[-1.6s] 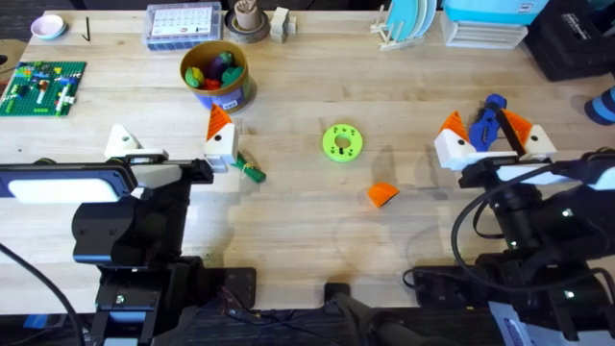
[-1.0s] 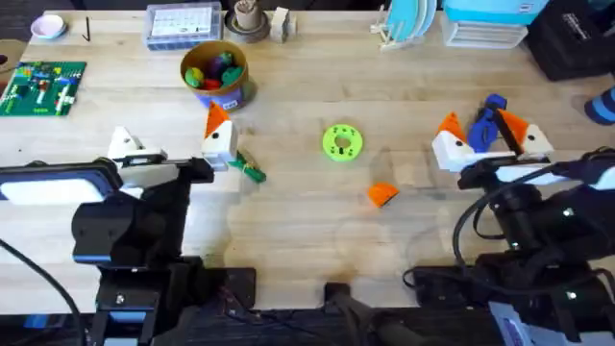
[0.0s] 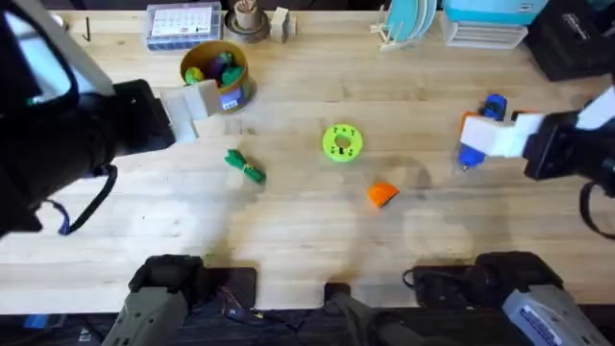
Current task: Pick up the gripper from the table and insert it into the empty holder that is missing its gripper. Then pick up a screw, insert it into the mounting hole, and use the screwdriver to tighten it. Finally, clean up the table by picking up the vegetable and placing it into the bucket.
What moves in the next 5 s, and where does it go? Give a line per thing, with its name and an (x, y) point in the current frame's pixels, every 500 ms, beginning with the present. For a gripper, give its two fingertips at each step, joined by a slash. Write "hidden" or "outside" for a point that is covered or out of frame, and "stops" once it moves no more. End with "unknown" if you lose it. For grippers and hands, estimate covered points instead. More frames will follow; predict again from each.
left gripper: (184, 85)/(221, 90) (199, 120)/(251, 114) (214, 156)/(280, 138) (230, 150)/(275, 154) (202, 99)/(279, 141) (189, 102)/(291, 102) (185, 57)/(282, 86) (175, 51)/(298, 99) (175, 52)/(300, 103) (175, 54)/(302, 108) (193, 76)/(306, 124)
right gripper: (462, 123)/(509, 116) (460, 120)/(501, 113) (458, 116)/(494, 109) (457, 117)/(492, 110) (456, 120)/(491, 113) stops

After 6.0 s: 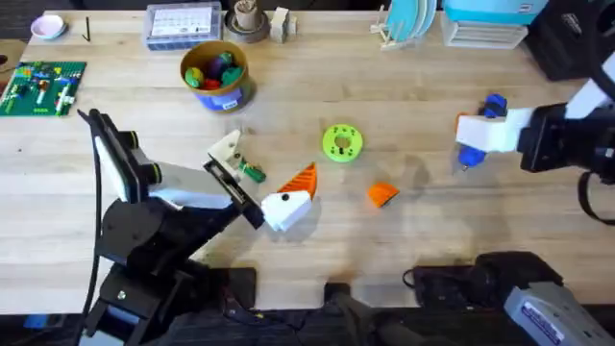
orange gripper finger piece: (383, 194) (383, 194) (383, 194) (383, 194) (383, 194) (383, 194) hidden hidden hidden (381, 151) (415, 84)
left gripper: (238, 131)/(314, 161) (236, 130)/(313, 159) (238, 130)/(314, 163) (242, 129)/(318, 169) (245, 129)/(321, 175) stops
right gripper: (455, 122)/(490, 115) (455, 122)/(490, 115) (450, 135)/(487, 126) (441, 157)/(481, 145) (427, 178)/(467, 163) (390, 196)/(419, 178) (379, 203)/(398, 185) (378, 190)/(392, 175) (378, 173)/(388, 162) (379, 157)/(384, 148) (413, 91)/(418, 76)

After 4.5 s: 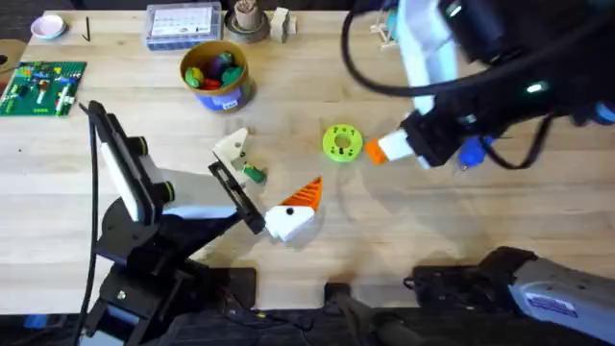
orange gripper finger piece: (381, 151) (415, 84) (408, 75) (313, 120) (296, 145) (284, 161) (281, 158) (276, 152) (267, 145) (253, 141) (257, 144)
left gripper: (245, 129)/(321, 176) (245, 129)/(321, 176) (246, 129)/(321, 177) (251, 131)/(324, 184) (258, 135)/(327, 194) (262, 136)/(330, 199) (261, 135)/(329, 199) (255, 132)/(326, 192) (245, 127)/(321, 179) (229, 122)/(311, 162) (235, 124)/(315, 170)
right gripper: (379, 157)/(384, 148) (413, 91)/(418, 76) (407, 85)/(410, 70) (306, 128)/(306, 117) (292, 153)/(291, 144) (282, 167)/(281, 160) (278, 163)/(277, 156) (272, 155)/(272, 149) (262, 146)/(263, 141) (247, 138)/(250, 136) (252, 142)/(255, 139)

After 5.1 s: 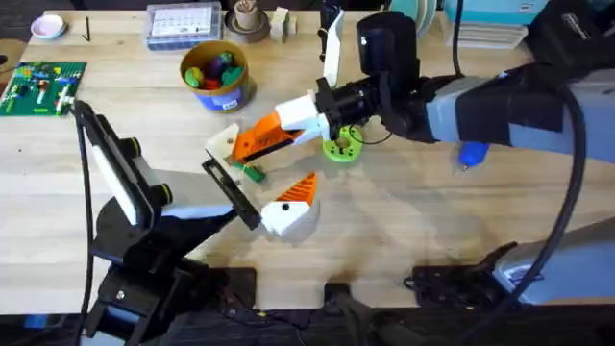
orange gripper finger piece: (258, 144) (259, 145) (260, 147) (267, 152) (277, 160) (268, 155) stops
left gripper: (236, 124)/(315, 171) (238, 125)/(316, 173) (240, 126)/(318, 176) (251, 130)/(324, 191) (267, 136)/(333, 214) (259, 134)/(329, 201) (255, 132)/(326, 194) stops
right gripper: (253, 143)/(256, 139) (254, 146)/(256, 141) (255, 148)/(257, 143) (260, 153)/(262, 148) (268, 160)/(270, 156) (260, 154)/(262, 150) (256, 151)/(259, 148) (258, 146)/(260, 150) (270, 132)/(271, 156) (273, 141)/(274, 156) (274, 145)/(275, 156)

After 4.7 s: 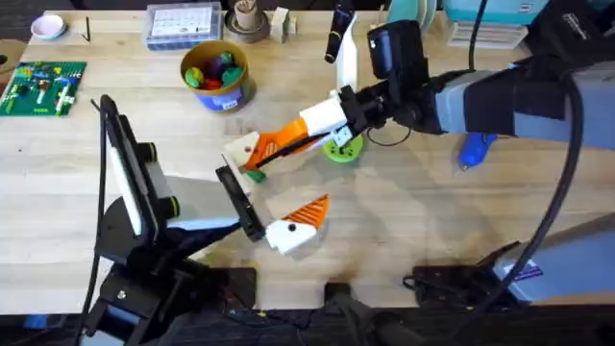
orange gripper finger piece: (266, 151) (266, 151) (265, 151) (250, 143) (251, 145) (256, 148) (264, 152) (271, 156) (277, 161) stops
left gripper: (257, 133)/(328, 194) (257, 133)/(328, 194) (255, 132)/(326, 191) (239, 125)/(318, 171) (241, 126)/(318, 174) (248, 128)/(322, 185) (259, 133)/(328, 199) (280, 144)/(330, 209) (301, 156)/(333, 218) (310, 161)/(335, 222) (311, 162)/(335, 223)
right gripper: (275, 145)/(276, 157) (273, 145)/(275, 155) (274, 145)/(276, 153) (247, 136)/(256, 146) (246, 136)/(255, 147) (250, 137)/(260, 150) (258, 140)/(269, 154) (254, 138)/(269, 151) (250, 136)/(268, 147) (271, 134)/(293, 137) (309, 131)/(336, 121)

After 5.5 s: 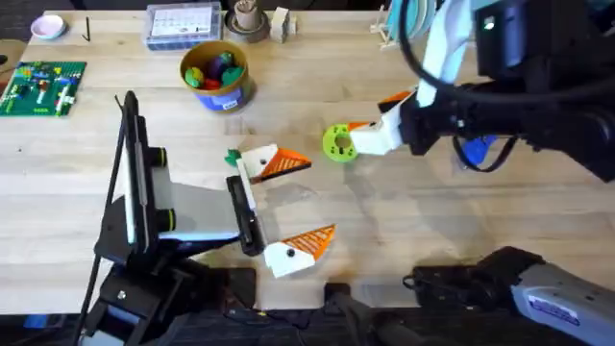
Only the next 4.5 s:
orange gripper finger piece: (282, 163) (274, 157) (266, 150) stops
small black screw: (341, 151) hidden hidden hidden hidden hidden (339, 101) (321, 79) hidden hidden
left gripper: (311, 163)/(335, 224) (302, 153)/(331, 209) (293, 143)/(327, 193) stops
right gripper: (348, 128)/(378, 105) (341, 142)/(368, 120) (335, 157)/(358, 134) (337, 157)/(351, 143) (339, 154)/(346, 147) (342, 146)/(346, 143) (341, 116)/(345, 112) (321, 76)/(325, 72) (273, 89)/(277, 85) (244, 121)/(248, 118)

